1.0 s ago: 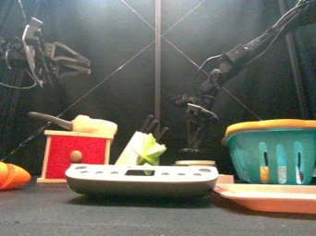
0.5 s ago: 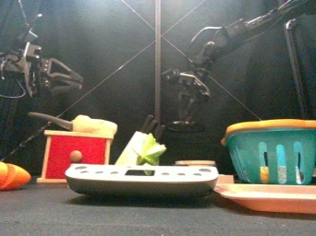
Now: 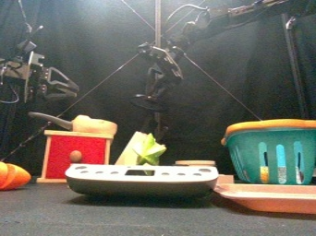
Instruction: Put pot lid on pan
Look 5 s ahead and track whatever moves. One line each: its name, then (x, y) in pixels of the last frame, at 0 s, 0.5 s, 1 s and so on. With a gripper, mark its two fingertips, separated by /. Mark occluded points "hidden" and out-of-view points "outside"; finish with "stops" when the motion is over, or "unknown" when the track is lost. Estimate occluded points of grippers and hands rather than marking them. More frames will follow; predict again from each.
black pot lid: (150, 102) (117, 104) (106, 107) (95, 110) (94, 113) (93, 115) stops
robot's left gripper: (71, 94)/(77, 83) (59, 98)/(67, 87) (55, 102)/(64, 91) stops
robot's right gripper: (143, 87)/(150, 94) (108, 87)/(116, 94) (90, 91)/(99, 97) (87, 96)/(97, 101) (89, 100)/(99, 105) (87, 101)/(97, 106) (87, 104)/(96, 108) (88, 106)/(97, 110) (89, 102)/(100, 108) (97, 94)/(109, 100) (108, 81)/(119, 88)

